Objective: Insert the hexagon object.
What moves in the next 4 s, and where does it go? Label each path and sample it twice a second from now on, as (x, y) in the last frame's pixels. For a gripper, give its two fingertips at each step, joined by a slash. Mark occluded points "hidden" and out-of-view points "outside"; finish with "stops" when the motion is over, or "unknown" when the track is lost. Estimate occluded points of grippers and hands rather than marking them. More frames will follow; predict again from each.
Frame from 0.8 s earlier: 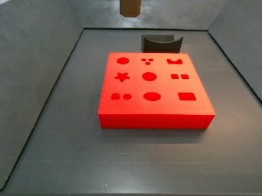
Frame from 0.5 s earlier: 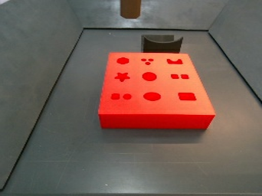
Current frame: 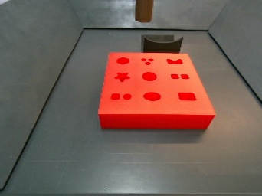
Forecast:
brown hexagonal peg: (144, 8) (143, 9) (137, 21) (131, 33) (126, 40) (122, 40) (122, 44) (123, 47) (122, 52)
gripper: outside outside (140, 11)/(125, 13) (135, 33)/(121, 36) (132, 31)/(119, 34) (129, 32)/(116, 35) (128, 35)/(116, 39) (129, 40)/(117, 44) (128, 46)/(116, 49)

